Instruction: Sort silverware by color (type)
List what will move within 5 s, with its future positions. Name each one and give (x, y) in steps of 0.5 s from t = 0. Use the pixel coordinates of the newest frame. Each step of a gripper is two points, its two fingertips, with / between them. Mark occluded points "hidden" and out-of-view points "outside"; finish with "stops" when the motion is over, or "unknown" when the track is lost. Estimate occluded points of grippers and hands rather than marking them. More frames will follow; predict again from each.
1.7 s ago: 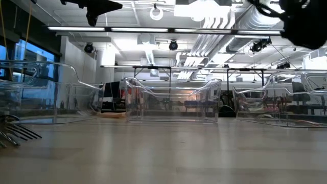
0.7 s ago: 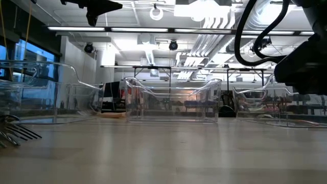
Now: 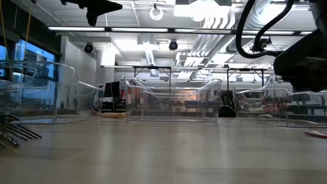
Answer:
metal fork with copper-red handle: (322, 135) (260, 84) (197, 33) (182, 21) (191, 25) (225, 41) (275, 72) (283, 101) (288, 113) (293, 119) (299, 122)
robot's left gripper: (122, 7)/outside outside outside outside outside outside outside outside outside outside outside
robot's right gripper: outside (244, 59)/(244, 59) (179, 9)/(179, 9) (179, 7)/(179, 7) (177, 7)/(177, 7) (229, 48)/(229, 48) (270, 67)/(270, 67) (280, 105)/(280, 105) (287, 113)/(288, 113) (284, 112)/(291, 113) (247, 70)/(254, 75)

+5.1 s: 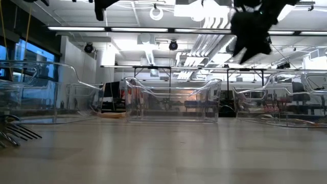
robot's left gripper: outside outside (127, 1)/outside (127, 1)/outside (125, 26)/(128, 19) (100, 76)/(105, 75) (94, 94)/(99, 92) (117, 36)/(120, 31) (124, 12)/(125, 5) (125, 49)/(129, 45) (101, 99)/(107, 97)
robot's right gripper: (232, 56)/(238, 63) outside/(194, 8) outside/(194, 2) outside/(194, 3) outside/(194, 3) outside/(194, 5) outside/(194, 9) stops

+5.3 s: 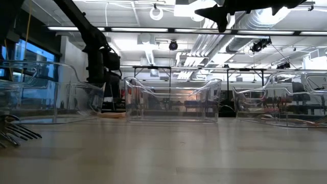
robot's left gripper: (94, 104)/(99, 104) (92, 110)/(97, 110) (93, 110)/(97, 111) (91, 113)/(94, 113) (92, 112)/(95, 112) (95, 113)/(97, 113) (94, 113)/(96, 114) (95, 106)/(97, 106) (100, 112)/(102, 112) (101, 113)/(102, 113) (104, 109)/(105, 109)

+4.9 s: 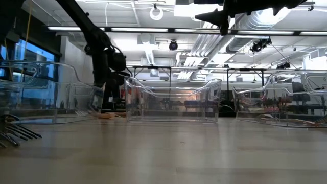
fork with wide orange handle: (98, 114) (98, 114) (98, 114) (99, 114) (102, 114) (103, 114) (107, 103) (111, 90) (115, 74) (120, 46) (124, 18)
robot's left gripper: (105, 108)/(106, 108) (103, 111)/(104, 111) (104, 111)/(105, 111) (106, 113)/(107, 113) (111, 112)/(111, 113) (109, 118)/(109, 119) (110, 116)/(110, 116) (109, 97)/(109, 97) (117, 73)/(117, 73) (120, 5)/(120, 5) outside

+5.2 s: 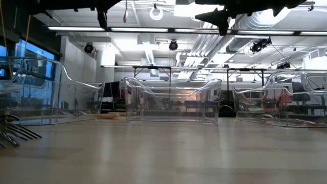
fork with wide orange handle: (126, 7) (126, 8) (126, 8) (139, 9) (170, 14) (178, 13) (178, 13) (193, 11) (208, 10) (217, 10) (222, 17)
robot's left gripper: outside outside outside (142, 4)/(142, 4) (175, 8)/(175, 8) (180, 7)/(180, 7) (180, 8)/(180, 8) (174, 11)/(176, 5) (138, 11)/(138, 2) (129, 4)/(128, 3) (128, 4)/(128, 4)
robot's right gripper: (195, 4)/(195, 17) (195, 4)/(195, 17) (195, 4)/(195, 17) (191, 4)/(190, 16) (176, 17)/(177, 28) (173, 18)/(174, 29) (174, 21)/(174, 23) (174, 20)/(174, 20) (204, 24)/(204, 24) (214, 15)/(214, 15) (216, 21)/(216, 21)

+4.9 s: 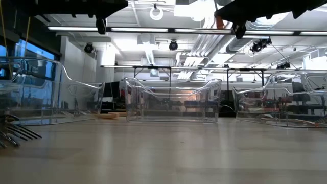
fork with wide orange handle: (217, 10) (250, 52) (283, 89) (286, 104) (280, 118) stops
robot's right gripper: (214, 16)/(214, 16) (263, 60)/(263, 60) (290, 94)/(290, 94) (292, 103)/(292, 103) (289, 102)/(295, 104) (265, 67)/(274, 74) (217, 11)/(217, 21) (213, 11)/(213, 22) (215, 4)/(215, 19) outside/(315, 11) outside

